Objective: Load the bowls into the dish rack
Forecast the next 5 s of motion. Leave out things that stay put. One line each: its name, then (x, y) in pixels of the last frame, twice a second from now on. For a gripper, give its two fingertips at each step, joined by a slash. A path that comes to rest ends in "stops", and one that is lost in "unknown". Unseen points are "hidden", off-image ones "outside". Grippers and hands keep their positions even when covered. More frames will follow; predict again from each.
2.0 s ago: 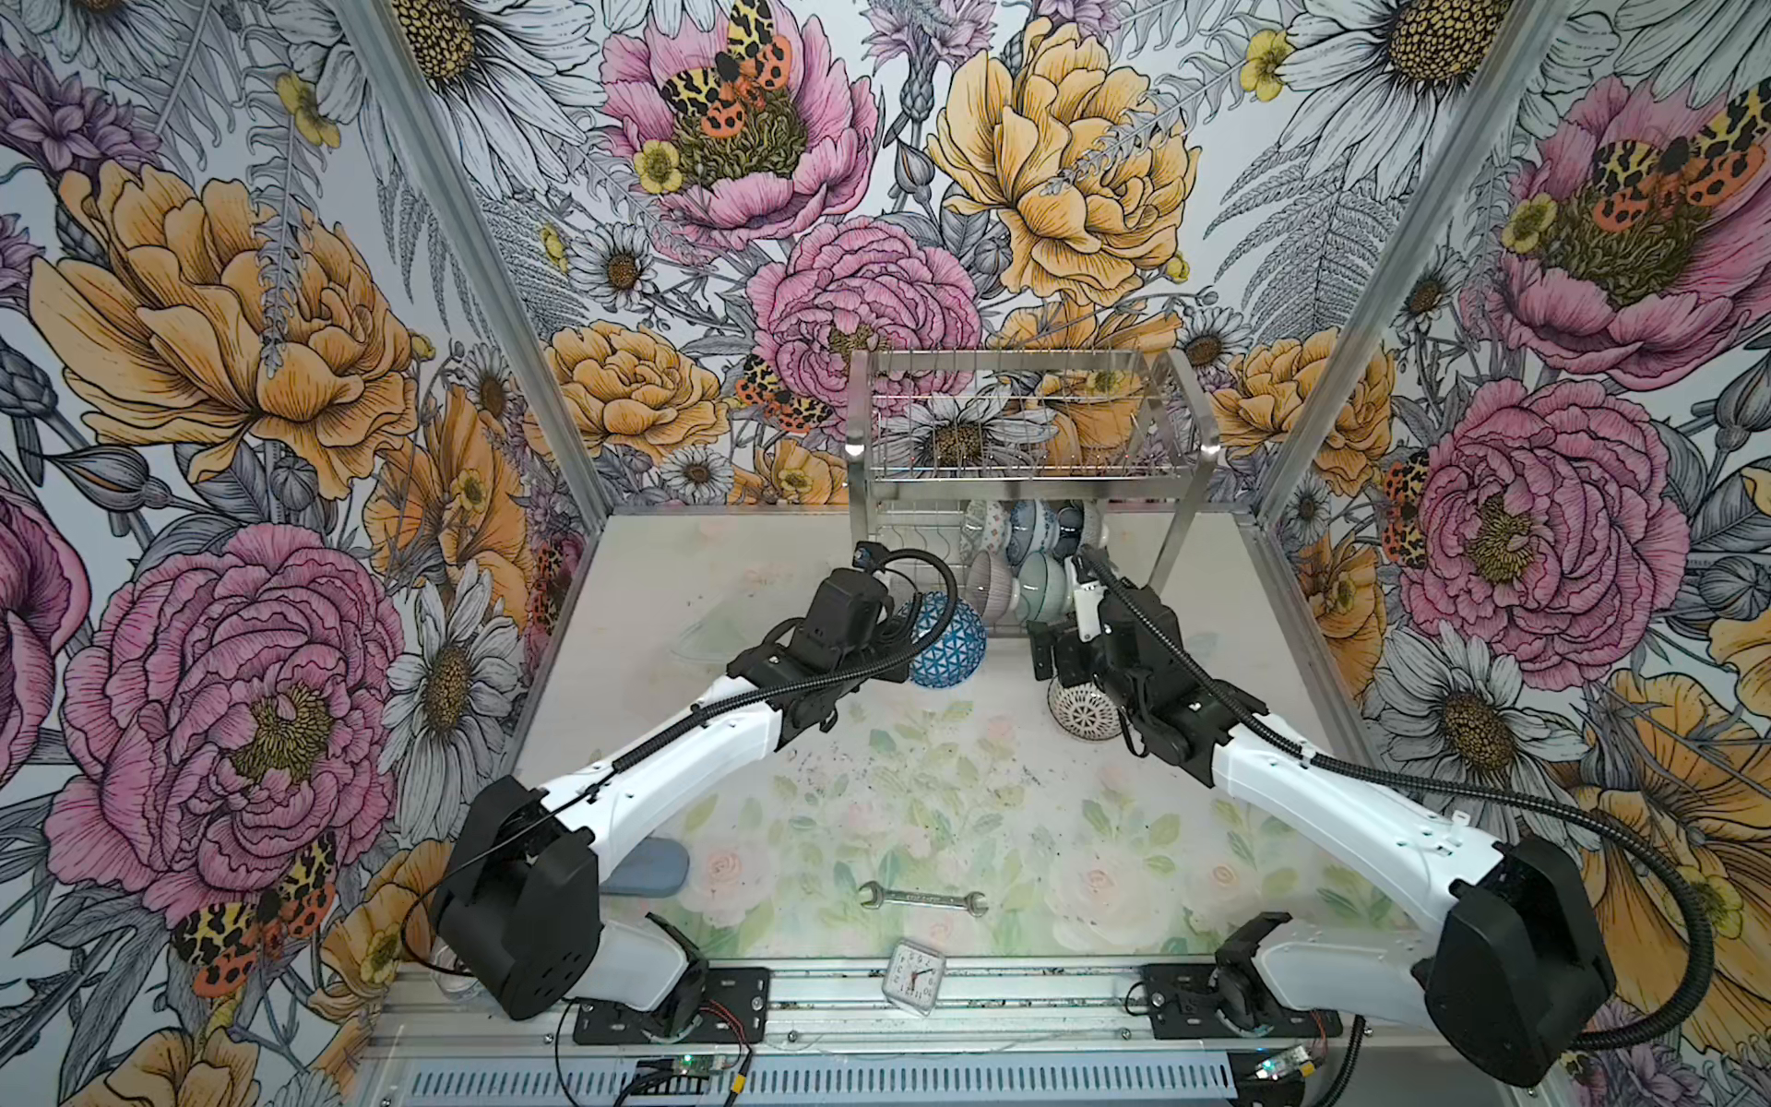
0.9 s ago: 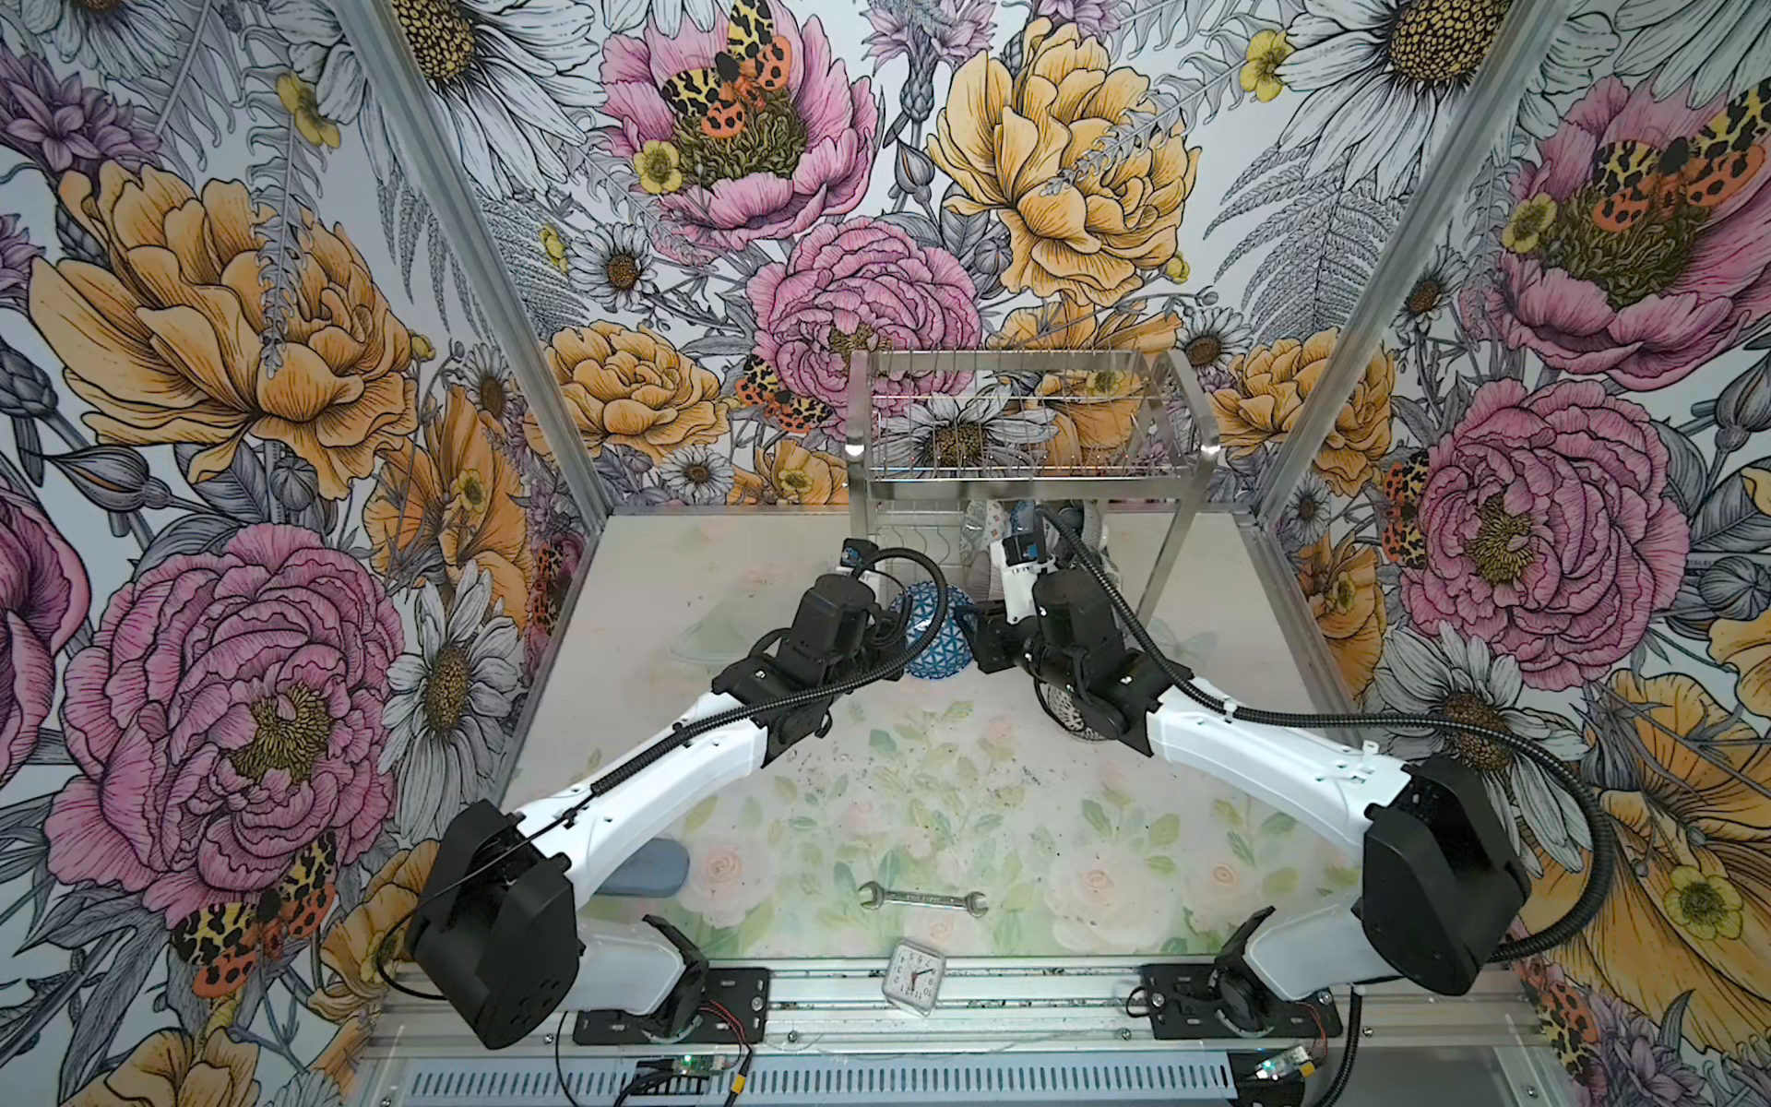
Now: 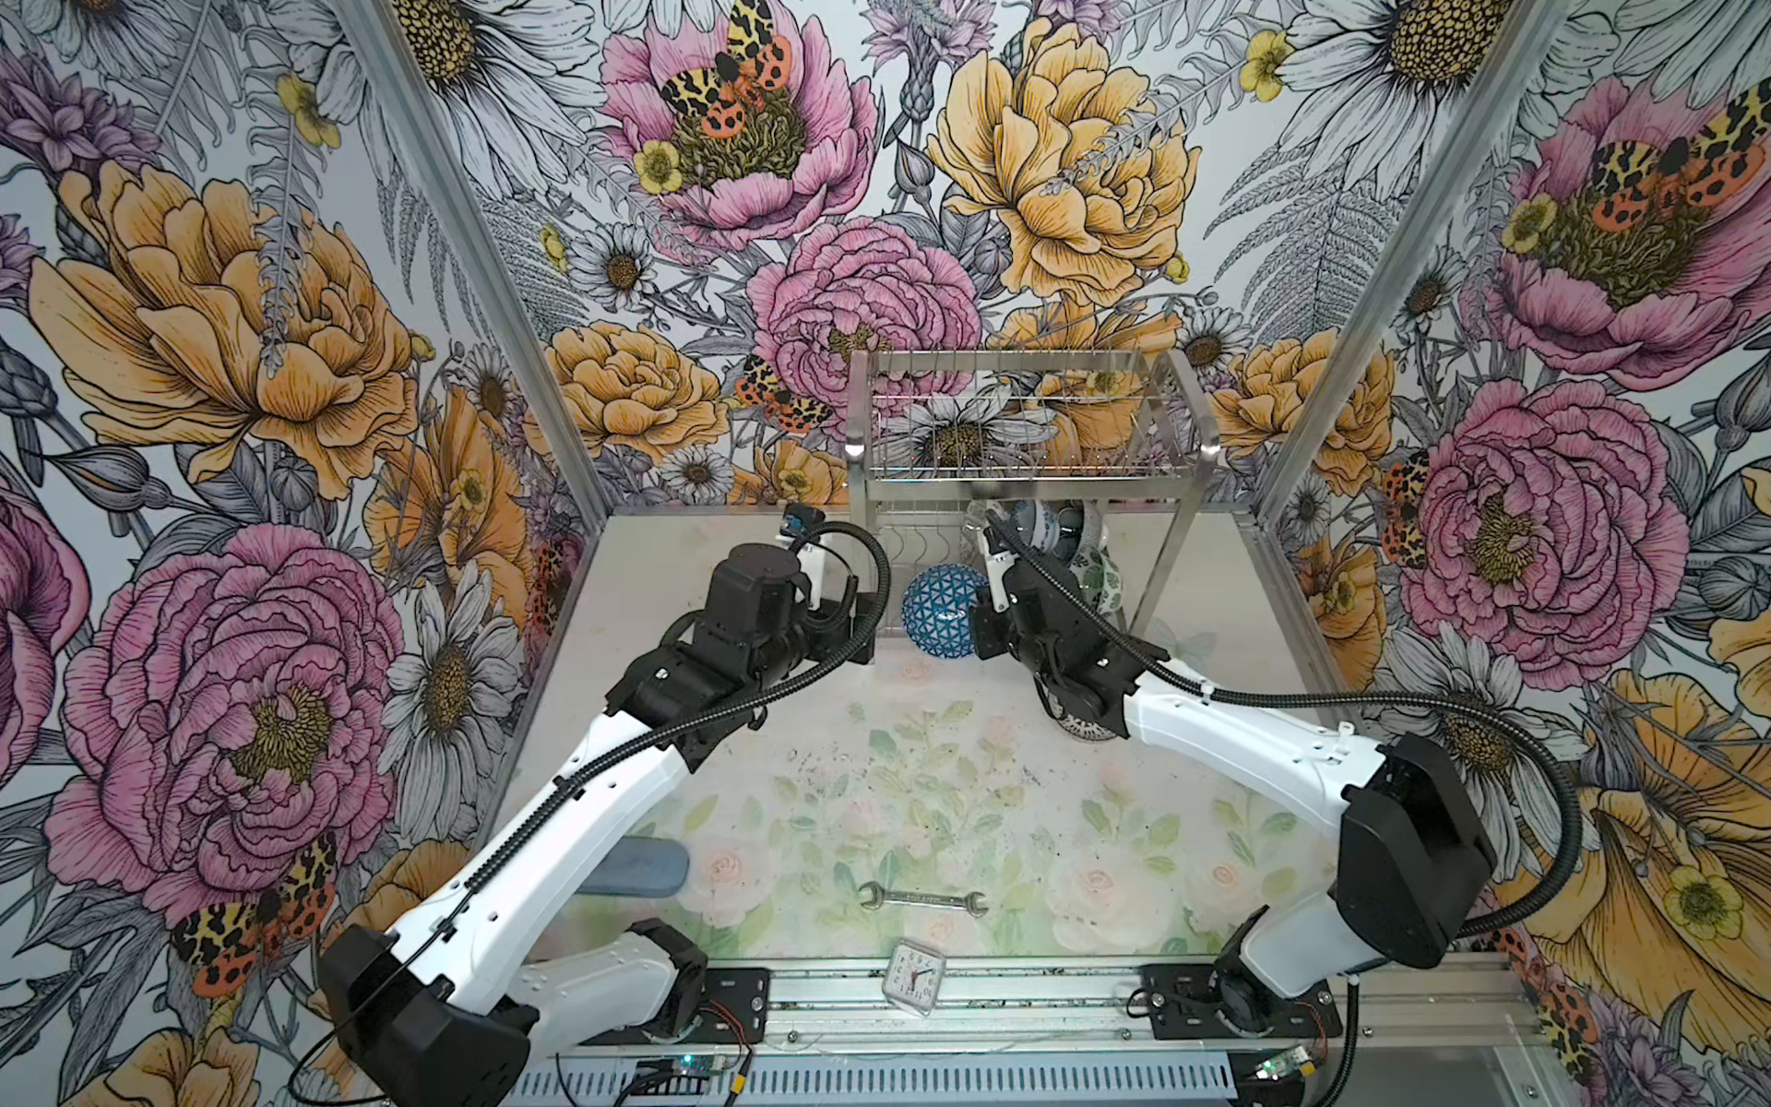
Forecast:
blue patterned bowl: (944, 612) (930, 576) hidden hidden hidden hidden hidden hidden hidden hidden hidden
left gripper: (844, 623)/(872, 634) (771, 633)/(802, 639) (756, 645)/(789, 650) stops
right gripper: (971, 614)/(982, 623) (945, 574)/(959, 572) (941, 548)/(955, 542) (960, 518)/(977, 515) (944, 512)/(960, 509) (951, 512)/(967, 509) (950, 512)/(966, 509) (935, 515)/(955, 512) (928, 515)/(954, 512) (951, 517)/(982, 513) (971, 556)/(1003, 547)

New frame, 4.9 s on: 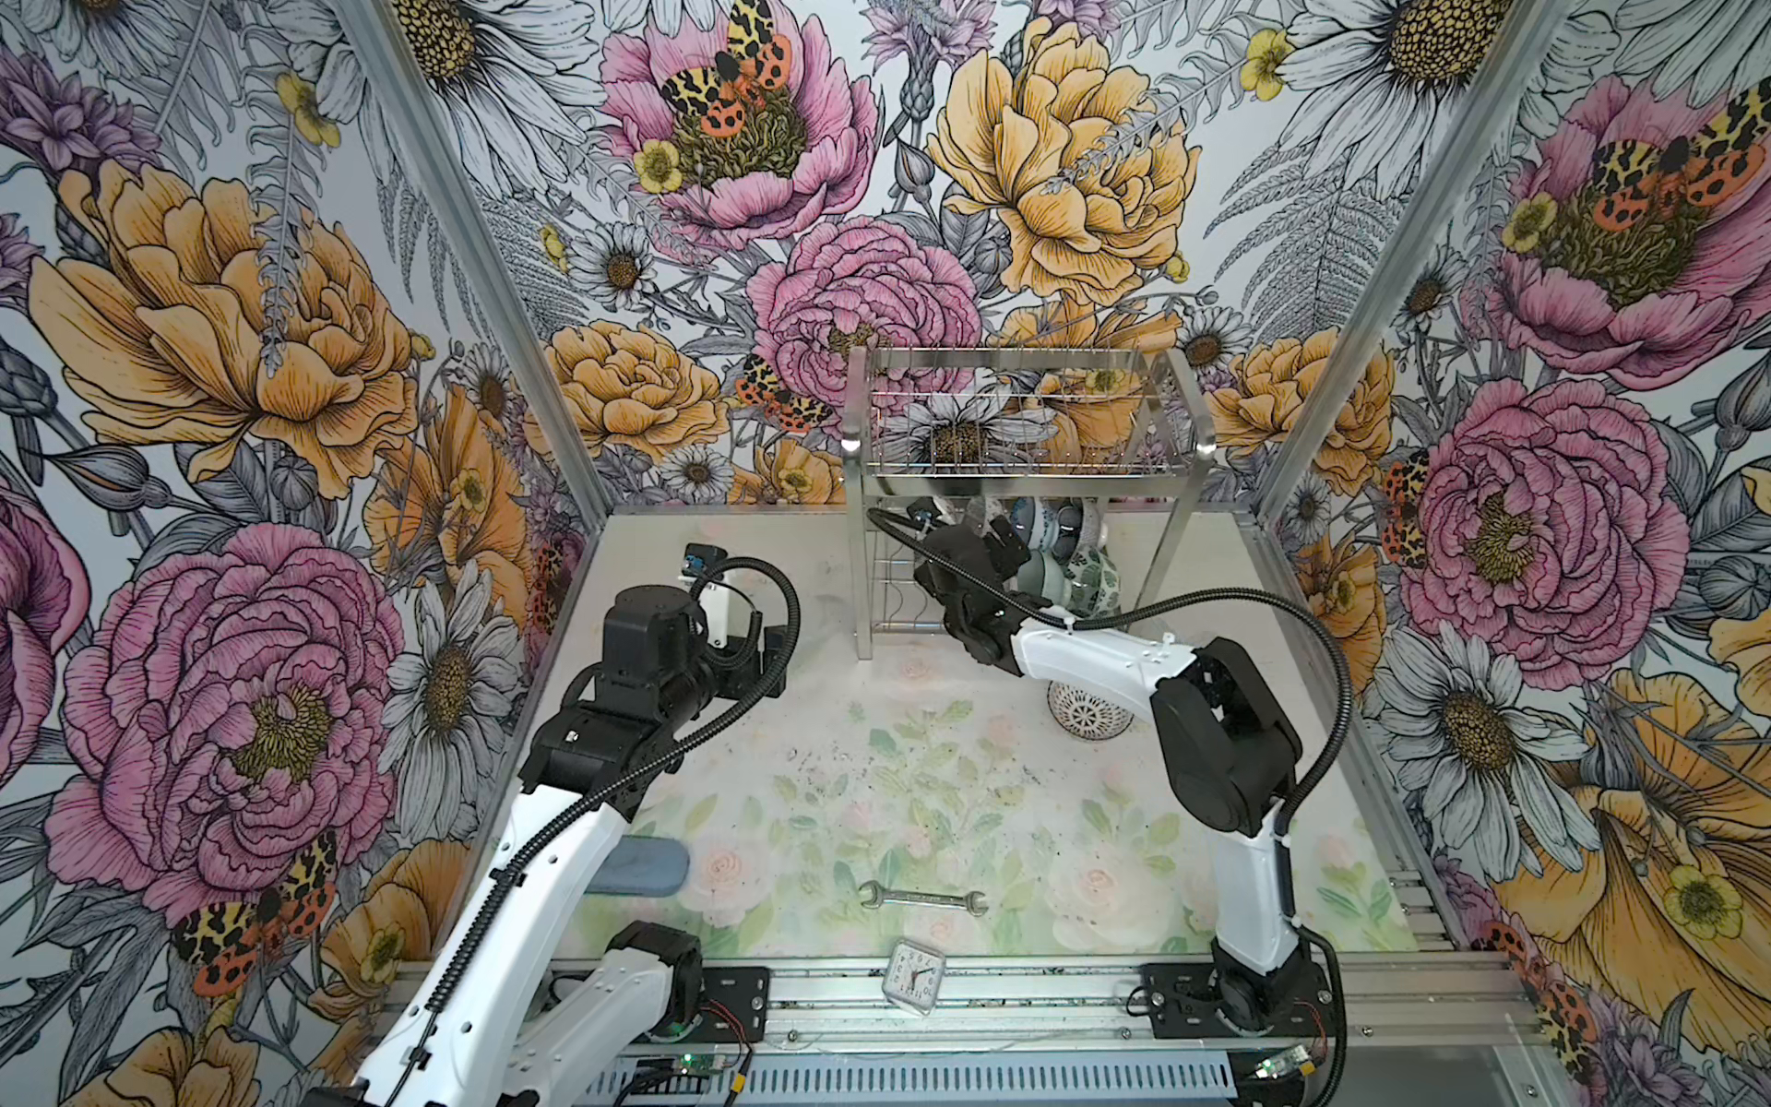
white lattice-patterned bowl: (1088, 703) hidden (1088, 703) (1088, 703) (1093, 703) (1078, 715) (1018, 668) (969, 626) (957, 617) (951, 614) (931, 581)
left gripper: (750, 645)/(783, 650) (771, 653)/(801, 658) (924, 682)/(932, 710) (1046, 678)/(1047, 706) (1067, 683)/(1065, 708) (1051, 697)/(1048, 714) (985, 663)/(991, 674) (933, 629)/(946, 637) (921, 619)/(935, 628) (913, 615)/(931, 625) (791, 602)/(821, 610)
right gripper: (971, 537)/(1007, 529) (969, 607)/(992, 596) (1108, 648)/(1123, 665) (1131, 656)/(1153, 670) (1129, 656)/(1151, 670) (1133, 654)/(1157, 670) (1106, 637)/(1128, 670) (1036, 618)/(1057, 660) (997, 610)/(1011, 646) (985, 609)/(994, 630) (949, 589)/(963, 587)

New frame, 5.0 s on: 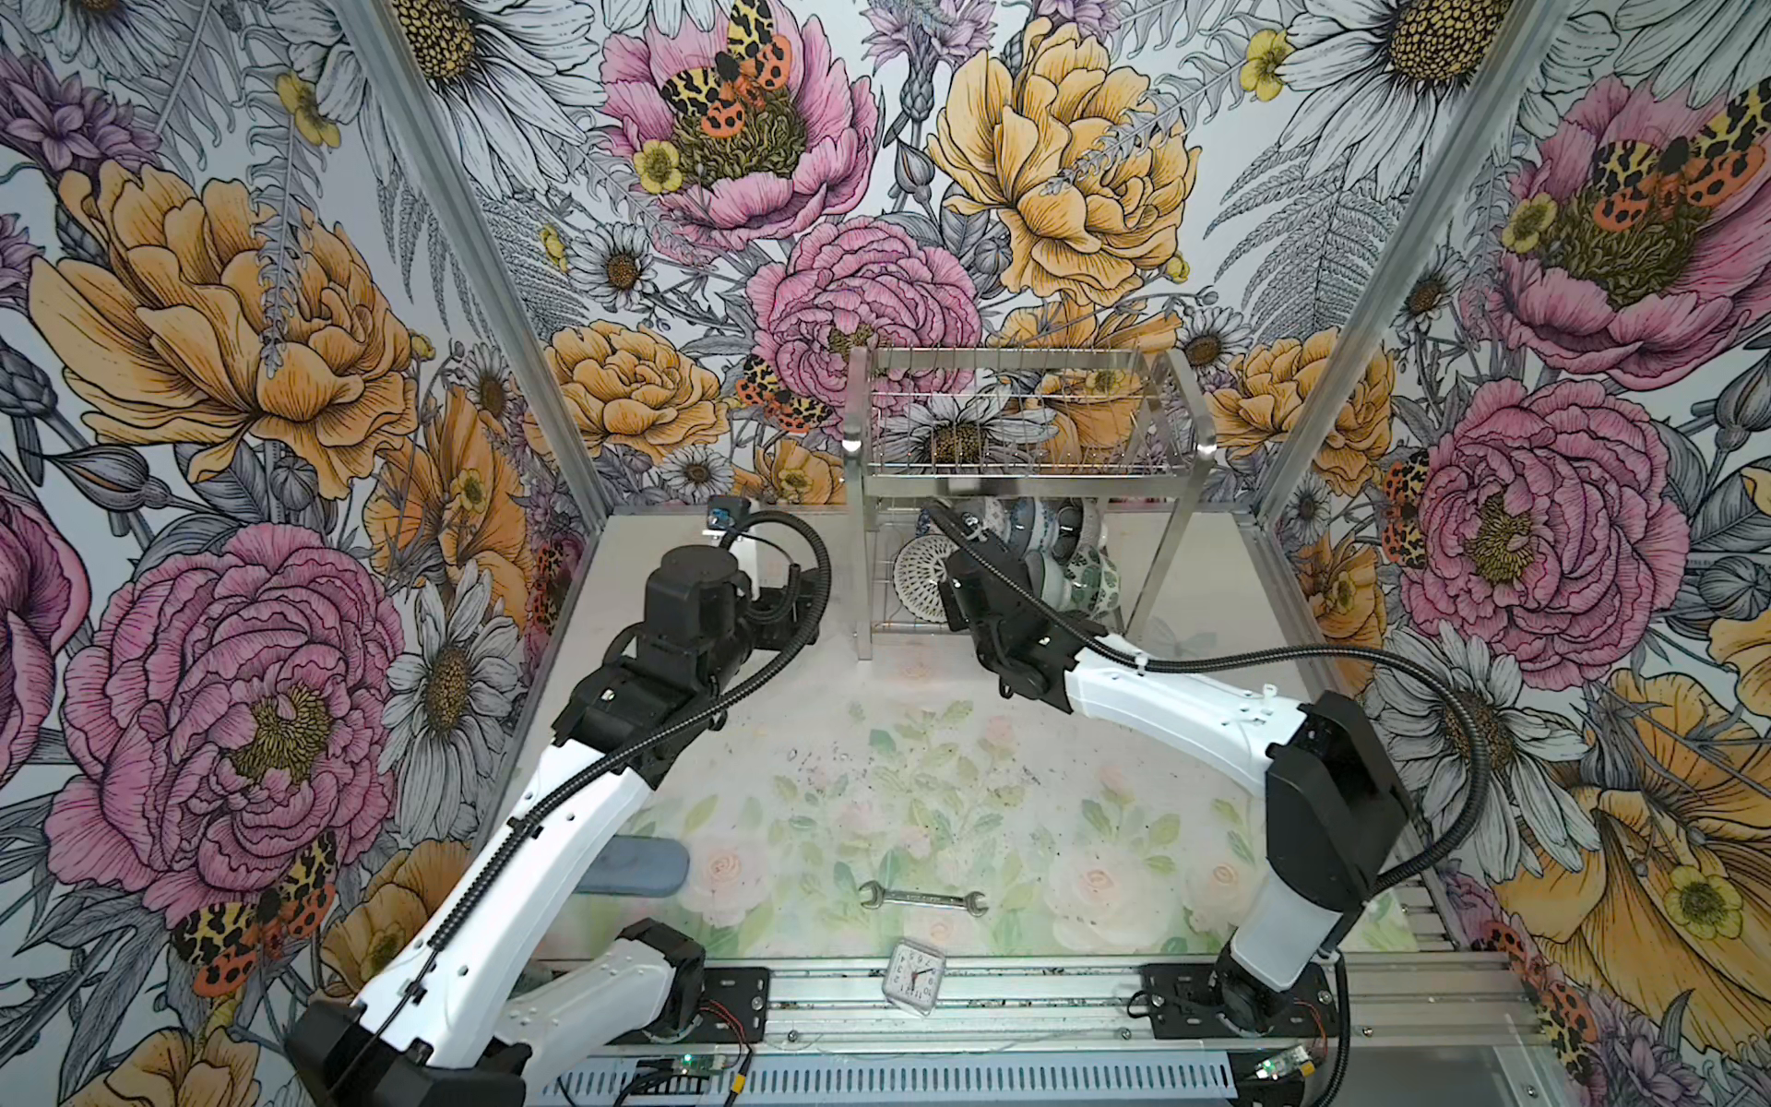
left gripper: (780, 601)/(811, 609) (731, 637)/(764, 642) stops
right gripper: (946, 587)/(960, 584) (952, 567)/(969, 559) (941, 559)/(957, 551) (939, 559)/(955, 551) (946, 556)/(963, 548) (946, 554)/(963, 546) (942, 553)/(959, 545) (939, 553)/(957, 547) (929, 558)/(954, 551) (924, 562)/(955, 553) (949, 545)/(977, 534)

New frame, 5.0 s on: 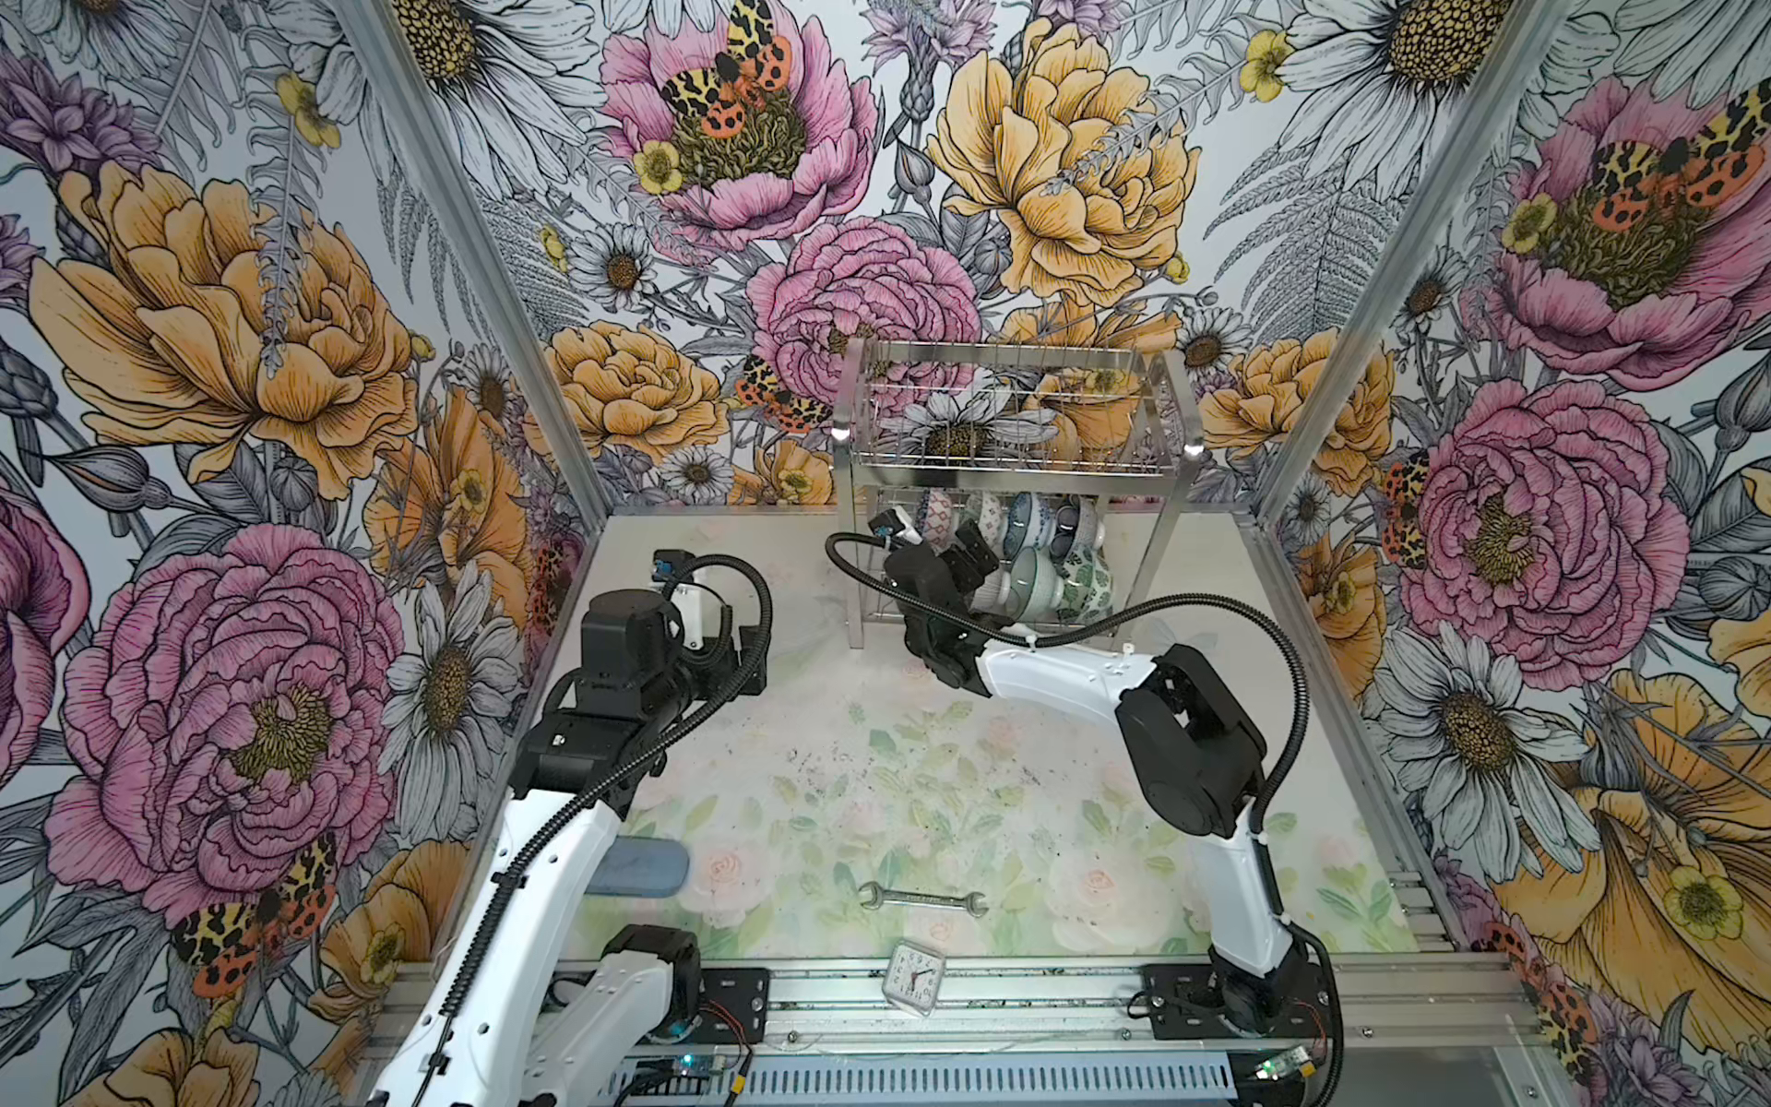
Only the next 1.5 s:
left gripper: (725, 645)/(758, 650) (725, 645)/(761, 650) (694, 654)/(747, 658) (664, 659)/(725, 656)
right gripper: (949, 545)/(977, 534) (993, 598)/(1024, 576) (1093, 646)/(1143, 633) (1162, 656)/(1223, 653)

